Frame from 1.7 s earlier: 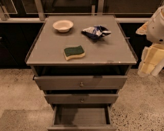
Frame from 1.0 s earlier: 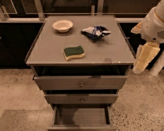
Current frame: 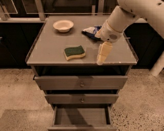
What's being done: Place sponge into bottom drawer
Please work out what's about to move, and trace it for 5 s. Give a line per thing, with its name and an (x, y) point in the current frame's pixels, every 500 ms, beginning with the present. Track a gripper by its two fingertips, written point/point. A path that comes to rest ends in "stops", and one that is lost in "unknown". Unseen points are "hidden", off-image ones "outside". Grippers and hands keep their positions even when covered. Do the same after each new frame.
green and yellow sponge: (74, 53) (74, 53) (74, 53) (74, 53) (74, 53) (73, 55) (73, 57) (74, 58) (77, 60) (85, 63) (98, 79)
robot gripper: (99, 63)/(95, 36) (91, 63)/(87, 37) (83, 63)/(79, 39) (79, 66)/(75, 43) (76, 67)/(72, 46) (74, 64)/(71, 49) (74, 63)/(71, 51) (74, 63)/(72, 52) (77, 64)/(75, 54) (83, 69)/(83, 57) (95, 85)/(98, 72)

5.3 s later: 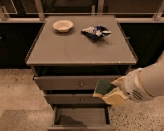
green and yellow sponge: (109, 93) (112, 105) (116, 117) (117, 126) (115, 129) (111, 127) (110, 127) (105, 127) (101, 127) (101, 128) (101, 125)
robot gripper: (105, 99)/(110, 85) (108, 110)/(113, 99) (111, 121)/(116, 113) (113, 129)/(117, 123) (110, 130)/(114, 127) (108, 130)/(111, 125) (106, 129)/(110, 125) (102, 128)/(105, 125) (97, 128)/(99, 125) (97, 128)/(100, 125) (97, 126)/(99, 123)

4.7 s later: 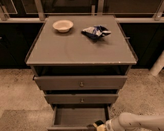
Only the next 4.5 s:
green and yellow sponge: (101, 128) (100, 124) (98, 120) (96, 117) (95, 116) (94, 117) (93, 118) (93, 118) stops
robot gripper: (98, 129)/(100, 126) (96, 124)/(99, 122) (95, 120)/(97, 119) (93, 116)/(95, 116) (92, 115)/(94, 115) (91, 116)/(93, 116) (90, 117)/(92, 117) (90, 117)/(92, 117) (89, 117)/(91, 118) (87, 116)/(90, 119)

